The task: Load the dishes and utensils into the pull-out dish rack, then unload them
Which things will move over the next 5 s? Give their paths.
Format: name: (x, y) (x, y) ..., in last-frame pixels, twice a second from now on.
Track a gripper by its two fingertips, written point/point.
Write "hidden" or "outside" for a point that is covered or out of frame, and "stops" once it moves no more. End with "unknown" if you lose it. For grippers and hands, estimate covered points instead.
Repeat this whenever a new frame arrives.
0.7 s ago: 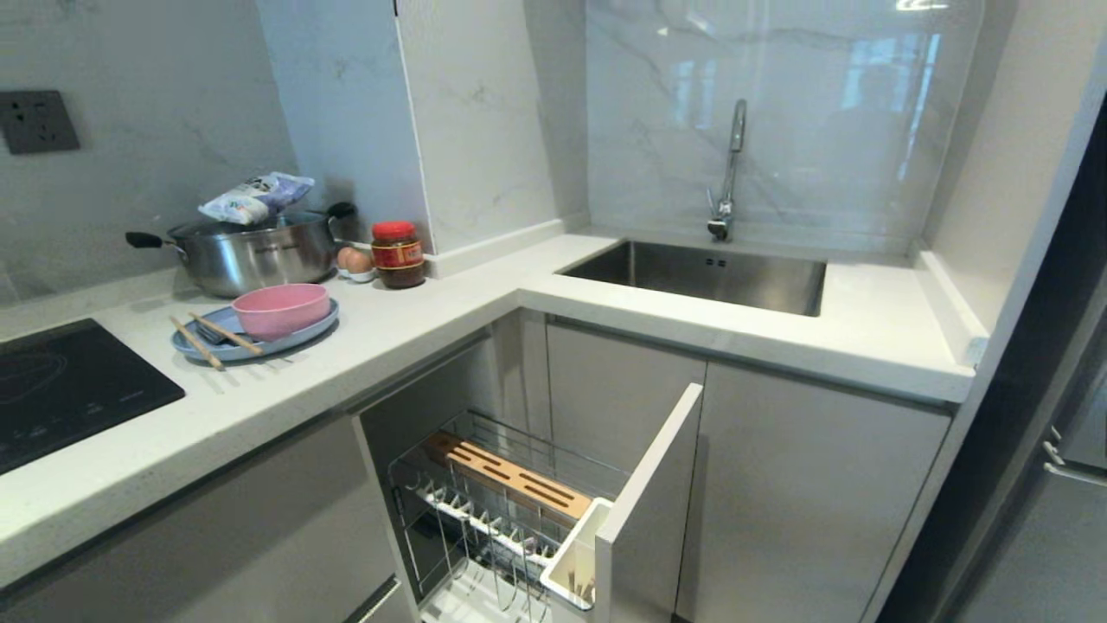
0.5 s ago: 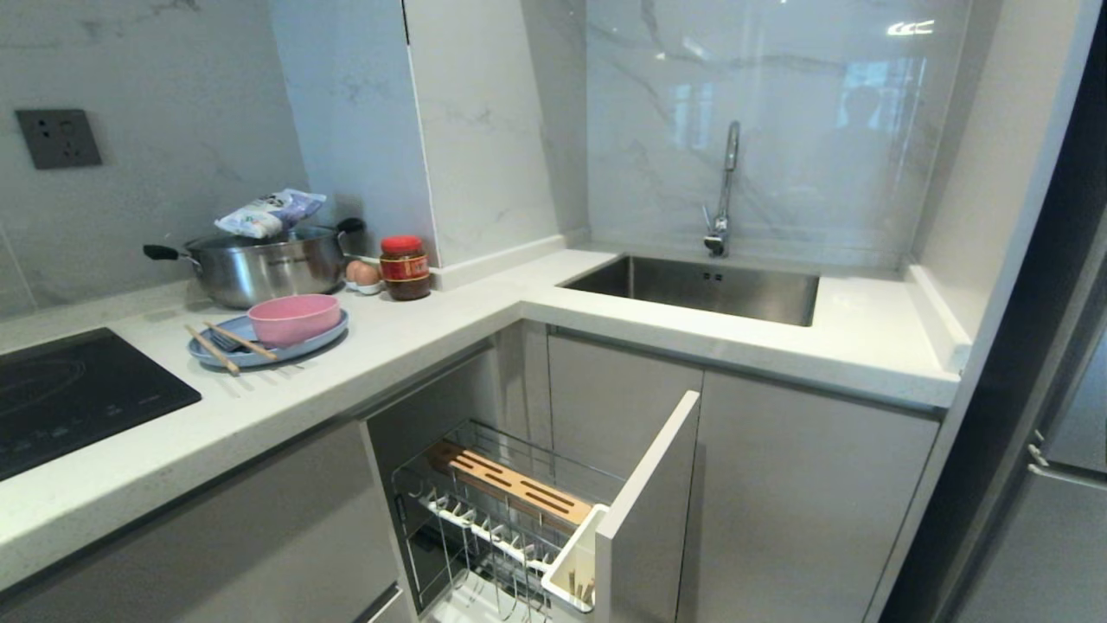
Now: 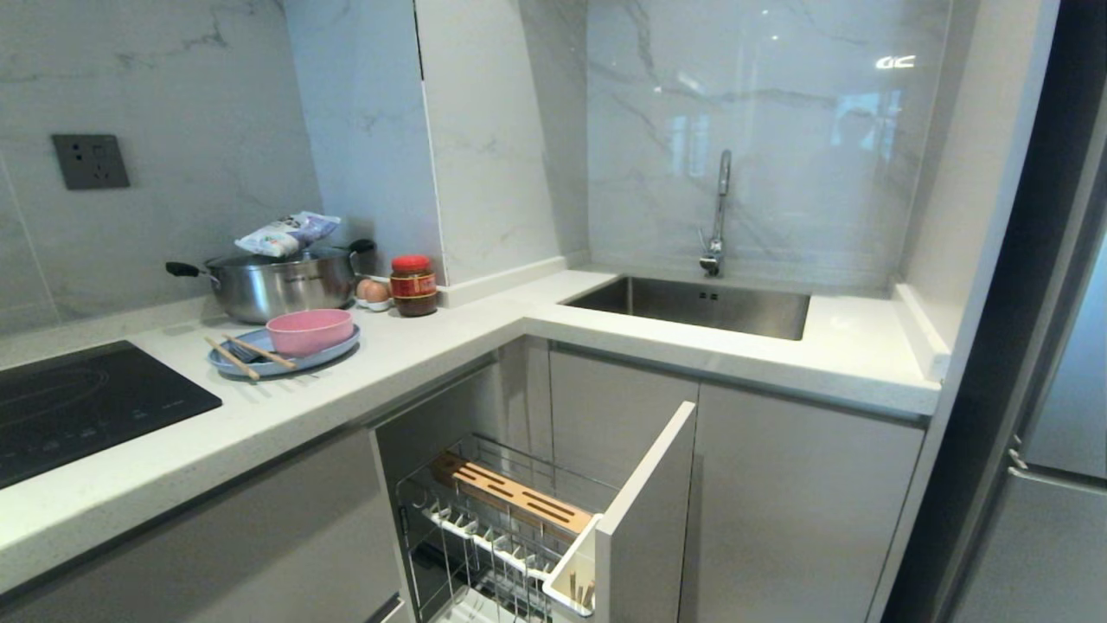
pull-out dish rack drawer: (559, 538) (559, 538) (559, 538) (559, 538) (559, 538) (559, 538) (559, 538) (559, 538) (559, 538) (547, 534) (524, 525)
robot's left gripper: outside outside outside outside outside (560, 323)/(561, 323) (625, 432)/(627, 432) (645, 486)/(646, 487) (644, 507)/(646, 508) (623, 492)/(624, 492) (585, 469)/(586, 470)

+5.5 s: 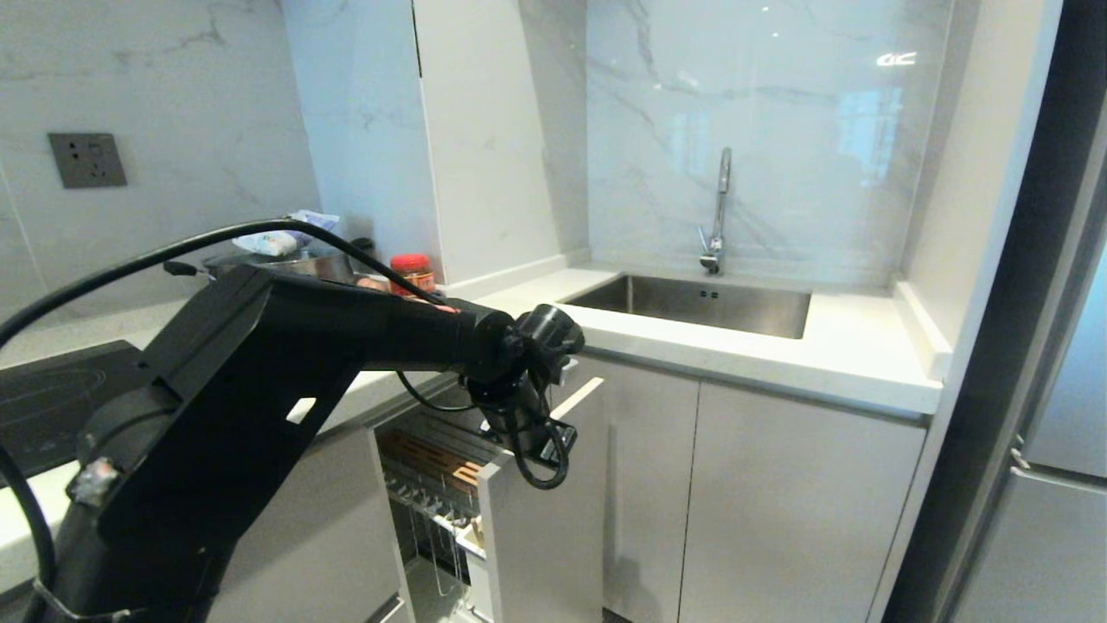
pull-out dish rack drawer: (496, 514) (468, 504) (453, 497) stops
robot's left gripper: (536, 457)/(537, 457) (464, 427)/(464, 427) (419, 418)/(420, 419) (419, 414)/(420, 415) (413, 377)/(414, 377) (316, 306)/(318, 307) (15, 370)/(18, 371) outside outside outside outside

